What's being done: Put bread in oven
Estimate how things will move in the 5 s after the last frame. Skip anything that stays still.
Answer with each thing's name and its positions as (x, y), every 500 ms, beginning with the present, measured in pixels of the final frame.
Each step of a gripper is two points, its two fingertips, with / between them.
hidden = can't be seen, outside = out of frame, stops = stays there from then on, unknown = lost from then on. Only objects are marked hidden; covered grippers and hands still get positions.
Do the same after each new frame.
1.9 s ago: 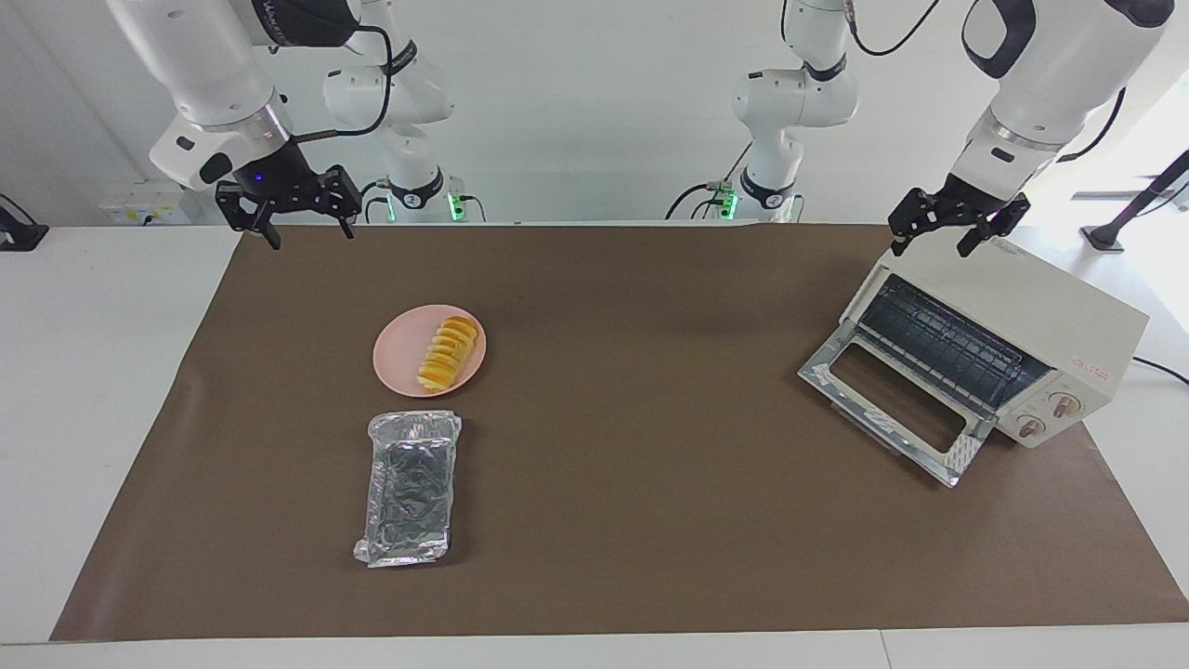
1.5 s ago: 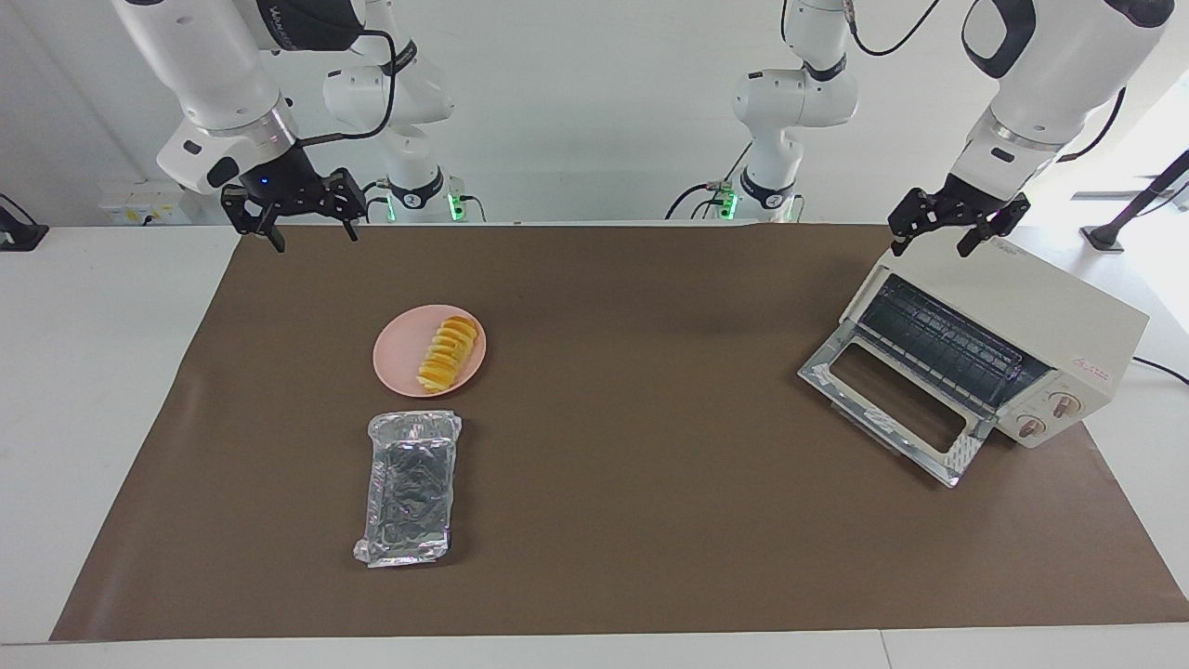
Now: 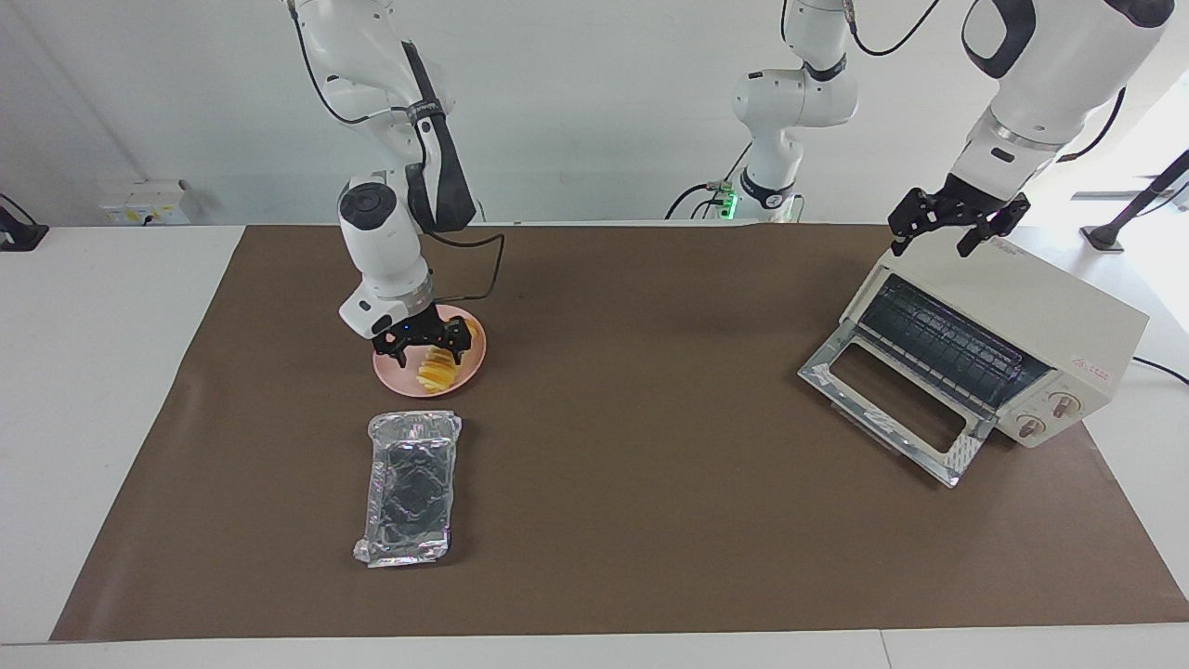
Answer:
yellow bread loaf: (446, 353) (447, 354) (447, 354) (447, 356) (434, 370) (420, 423) (417, 463) (420, 481) (424, 496) stops
robot's right gripper: (405, 364)/(456, 361) (416, 366)/(465, 364) (422, 367)/(460, 365) (436, 370)/(447, 369) (432, 376)/(438, 376) (397, 444)/(404, 443) (407, 498)/(414, 497) (411, 503)/(425, 501) (370, 487)/(429, 477) (340, 487)/(401, 474) (343, 496)/(388, 485)

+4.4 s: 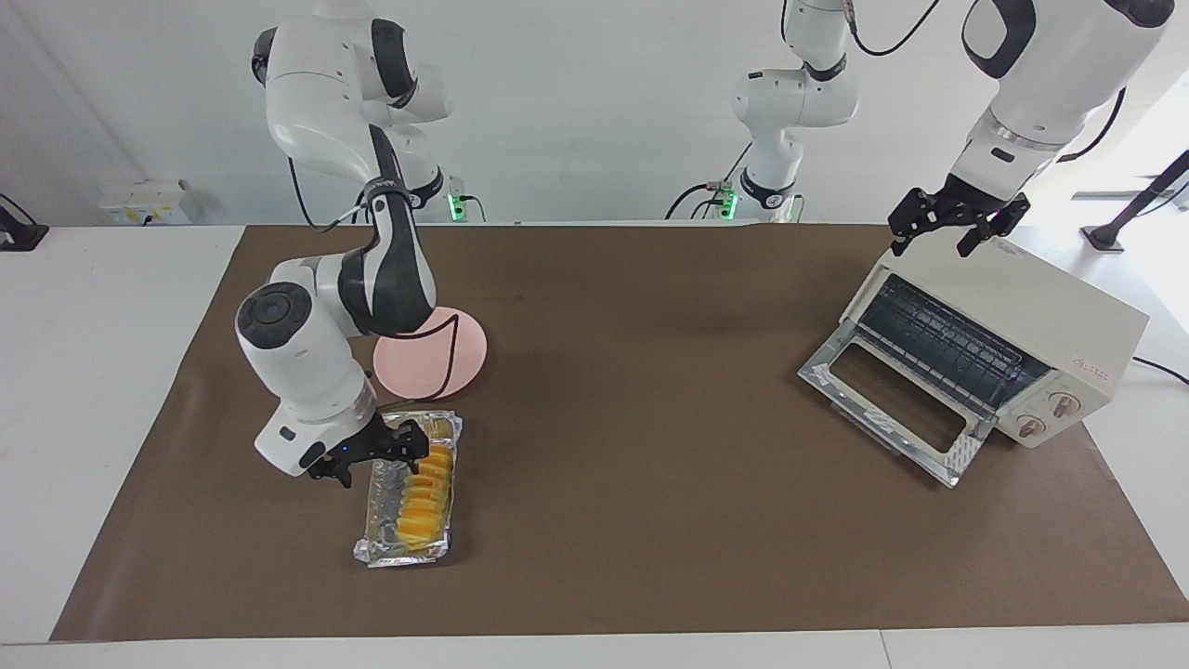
yellow bread loaf: (424, 496) (424, 496) (418, 494) (425, 474) (521, 426) (662, 399) (659, 405) stops
foil tray: (409, 487) (409, 487) (405, 487) (414, 470) (514, 421) (661, 388) (655, 395) (650, 400) stops
robot's left gripper: (900, 251)/(962, 251) (900, 251)/(962, 251) (900, 251)/(962, 251) (900, 251)/(962, 251) (900, 251)/(962, 251) (900, 251)/(962, 251) (900, 251)/(962, 251) (900, 251)/(962, 251) (885, 250)/(947, 252) (783, 279)/(845, 280) (655, 353)/(710, 349)
robot's right gripper: (343, 485)/(404, 472) (337, 496)/(389, 484) (367, 491)/(371, 490) (368, 476)/(369, 475) (465, 424)/(466, 423) (621, 387)/(622, 387) (616, 405)/(617, 405) (601, 390)/(620, 390) (491, 365)/(549, 370) (329, 359)/(394, 348) (283, 269)/(350, 257)

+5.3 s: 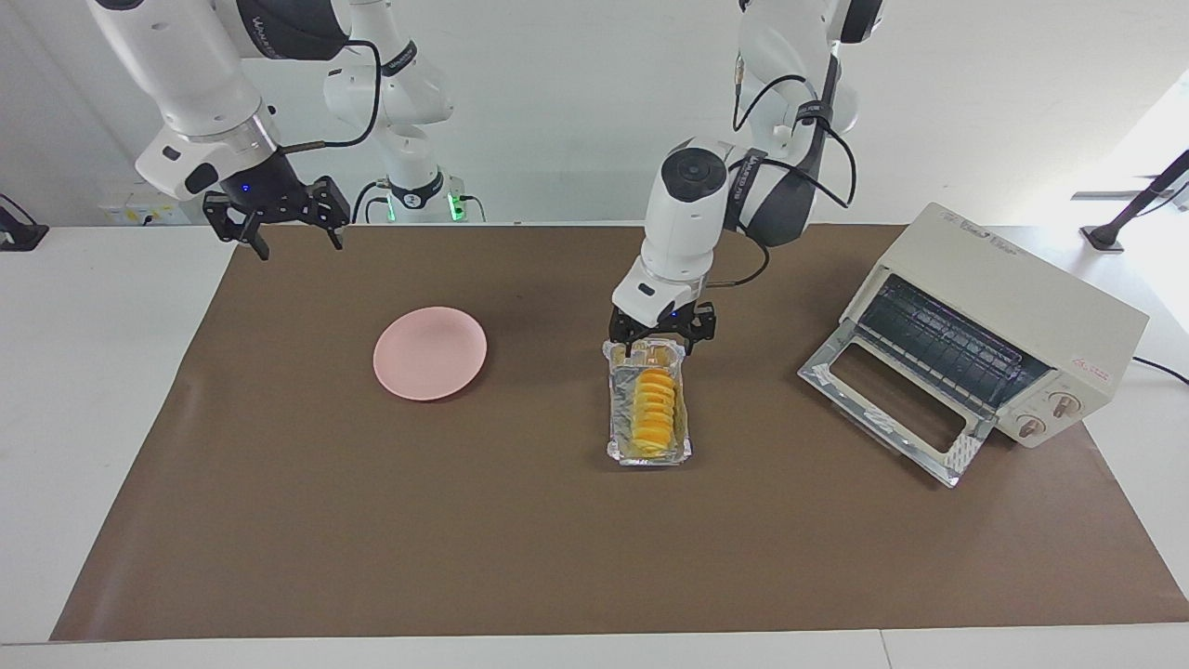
yellow bread loaf: (652, 411) (652, 411) (652, 411) (652, 411) (652, 411) (652, 411) (652, 411) (652, 413) (689, 421) (778, 420) (873, 411)
foil tray: (646, 401) (646, 401) (646, 401) (646, 401) (646, 401) (646, 401) (646, 401) (646, 403) (685, 413) (776, 416) (870, 407)
robot's left gripper: (609, 350)/(663, 350) (587, 367)/(641, 369) (593, 367)/(645, 368) (573, 373)/(625, 374) (576, 382)/(624, 383) (578, 384)/(623, 385) (580, 389)/(621, 390) (594, 391)/(607, 391) (647, 400)/(648, 400) (750, 423)/(751, 422) (824, 421)/(824, 421)

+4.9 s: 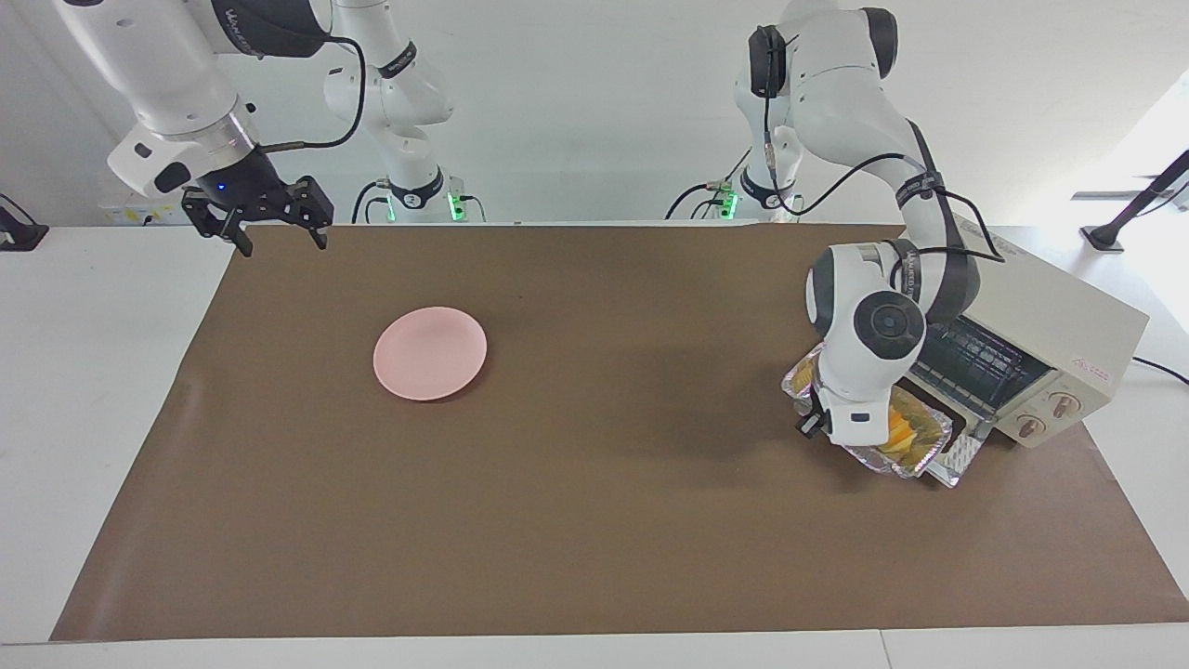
yellow bread loaf: (869, 413) (904, 395) (919, 386) (937, 378) (948, 375) (953, 372) (941, 367) (930, 358) (932, 354) (940, 352) (946, 350)
foil tray: (866, 409) (900, 390) (916, 382) (933, 376) (946, 373) (951, 369) (937, 363) (924, 352) (926, 348) (935, 348) (943, 347)
robot's left gripper: (817, 422)/(818, 421) (863, 412)/(864, 411) (879, 406)/(880, 405) (898, 400)/(898, 400) (918, 388)/(919, 387) (915, 384)/(915, 383) (883, 376)/(883, 375) (880, 362)/(880, 361) (885, 359)/(886, 358) (894, 362)/(894, 362) (904, 360)/(905, 359)

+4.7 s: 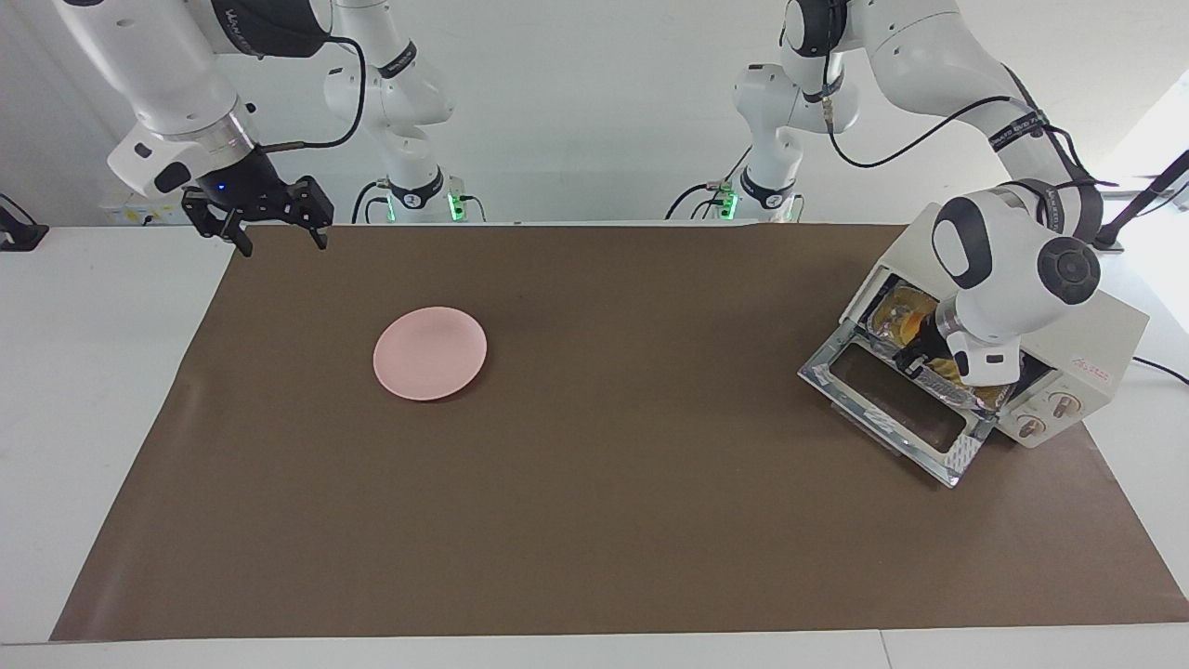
robot's left gripper: (900, 361)/(901, 360) (908, 358)/(909, 358) (909, 358)/(911, 355) (905, 367)/(929, 336) (919, 358)/(949, 320) (962, 314)/(997, 284) (986, 241)/(1036, 228) (980, 248)/(1033, 238) (959, 248)/(1015, 240) (933, 243)/(991, 237) (915, 242)/(975, 238)

